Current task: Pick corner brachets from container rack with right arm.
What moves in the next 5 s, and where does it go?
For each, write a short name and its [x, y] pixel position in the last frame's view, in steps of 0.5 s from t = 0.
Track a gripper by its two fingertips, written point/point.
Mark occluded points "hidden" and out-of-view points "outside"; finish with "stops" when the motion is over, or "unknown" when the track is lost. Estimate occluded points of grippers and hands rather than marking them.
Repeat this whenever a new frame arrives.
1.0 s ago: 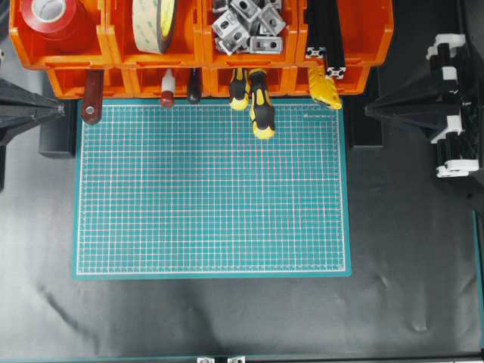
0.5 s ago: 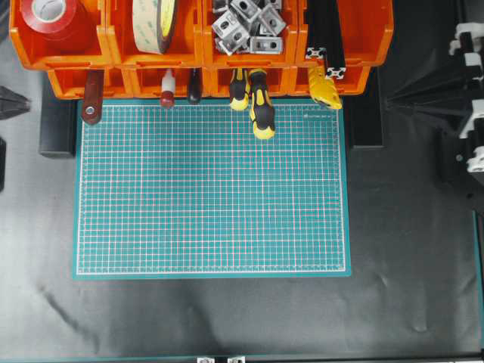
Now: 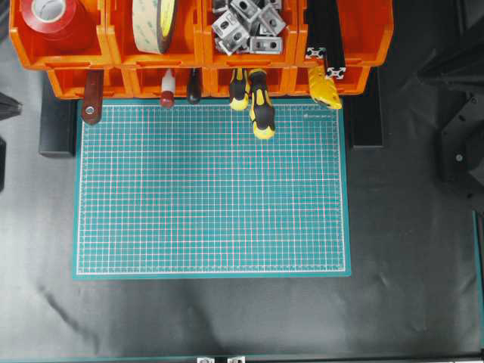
metal corner bracket: [244, 11] [244, 11] [244, 11] [244, 11] [244, 11] [244, 11] [242, 10] [240, 8] [240, 8] [236, 9] [229, 12]
robot's left gripper: [18, 95]/[17, 102] [10, 98]/[9, 105] [10, 102]/[9, 108] [10, 103]/[9, 109] [7, 102]/[6, 108] stops
robot's right gripper: [421, 78]/[421, 68] [361, 30]/[362, 19] [293, 13]/[294, 2] [264, 42]/outside [249, 45]/outside [254, 47]/outside [236, 36]/outside [241, 36]/outside [245, 35]/outside [239, 32]/outside [240, 31]/[243, 3]

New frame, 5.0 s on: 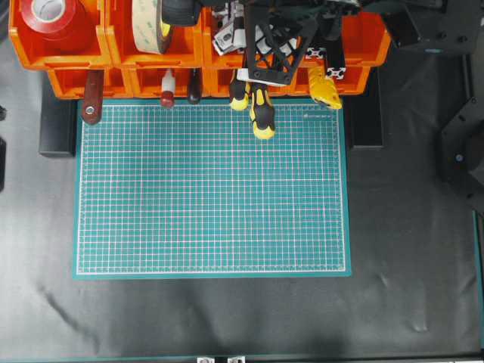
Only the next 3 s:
metal corner bracket: [229, 12] hidden [304, 84] [281, 188] [245, 212] [222, 215] [196, 205]
robot's right gripper: [239, 31]/[243, 4] [252, 38]/[255, 8] [299, 102]/[301, 69] [286, 215]/[284, 188] [246, 231]/[244, 209] [232, 229]/[230, 208] [234, 235]/[231, 183]

